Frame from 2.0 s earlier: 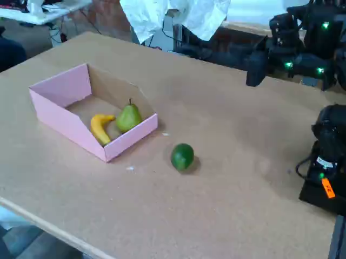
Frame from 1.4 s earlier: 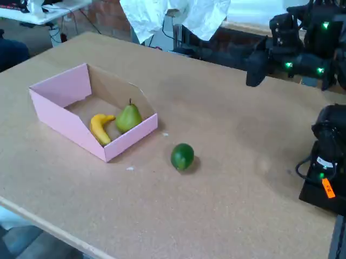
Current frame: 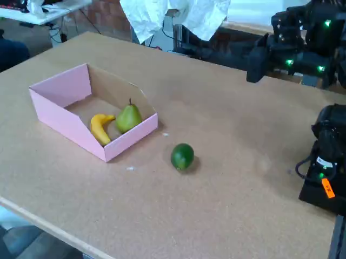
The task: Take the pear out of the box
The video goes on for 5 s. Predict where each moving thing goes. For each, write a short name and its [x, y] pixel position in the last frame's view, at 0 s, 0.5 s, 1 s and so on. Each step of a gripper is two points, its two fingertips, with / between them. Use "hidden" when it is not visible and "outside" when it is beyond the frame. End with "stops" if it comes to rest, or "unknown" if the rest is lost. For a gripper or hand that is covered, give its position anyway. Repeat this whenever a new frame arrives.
gripper: [228, 47]/[228, 47] [219, 54]/[219, 54] [206, 69]/[206, 69] [193, 79]/[193, 79] [190, 82]/[190, 82] [180, 89]/[180, 89] [160, 86]/[160, 86] [148, 89]/[149, 89] [142, 87]/[142, 87] [139, 103]/[139, 103] [133, 100]/[133, 99]

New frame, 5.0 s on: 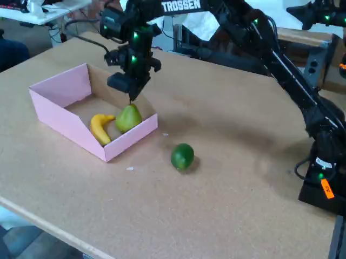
gripper: [133, 100]/[133, 99] [135, 98]/[135, 98] [135, 97]/[135, 97] [136, 99]/[138, 98] [134, 99]/[137, 96] [133, 99]/[137, 95] [130, 101]/[138, 93] [125, 98]/[133, 89] [126, 98]/[135, 89] [128, 109]/[136, 100] [125, 110]/[133, 101]

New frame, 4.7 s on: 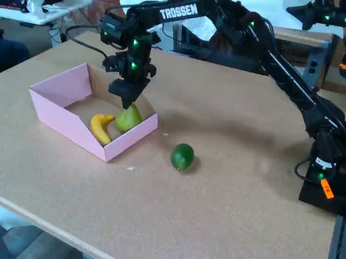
green pear: [129, 118] [129, 118] [129, 119] [128, 119] [128, 119] [127, 119] [127, 119] [128, 117] [128, 116] [134, 112] [140, 108]
gripper: [126, 110]/[134, 101] [125, 110]/[133, 101] [127, 109]/[136, 100] [129, 115]/[137, 106] [123, 113]/[131, 105] [124, 114]/[131, 106] [125, 113]/[130, 107] [126, 111]/[131, 106] [126, 107]/[131, 101] [129, 97]/[134, 91] [134, 95]/[139, 89]

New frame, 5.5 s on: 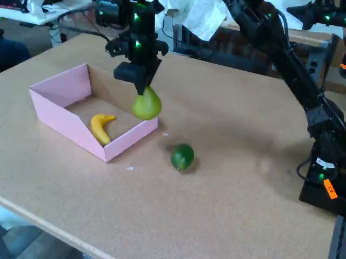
green pear: [146, 104] [169, 111] [185, 120] [189, 126] [192, 126] [198, 123] [198, 125] [200, 130] [201, 132] stops
gripper: [142, 94]/[148, 87] [160, 99]/[166, 92] [183, 113]/[188, 105] [185, 119]/[191, 112] [188, 115]/[194, 109] [194, 114]/[200, 107] [193, 115]/[199, 107] [196, 121]/[202, 114] [197, 124]/[203, 117] stops

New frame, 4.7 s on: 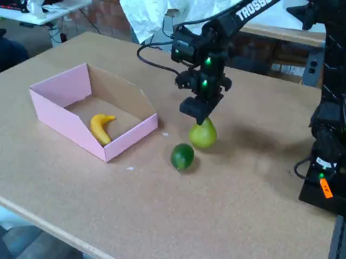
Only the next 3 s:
gripper: [199, 125]/[205, 118] [199, 125]/[205, 118] [198, 126]/[205, 118] [198, 126]/[206, 117] [198, 112]/[206, 103] [198, 100]/[206, 92] [202, 96]/[202, 96]

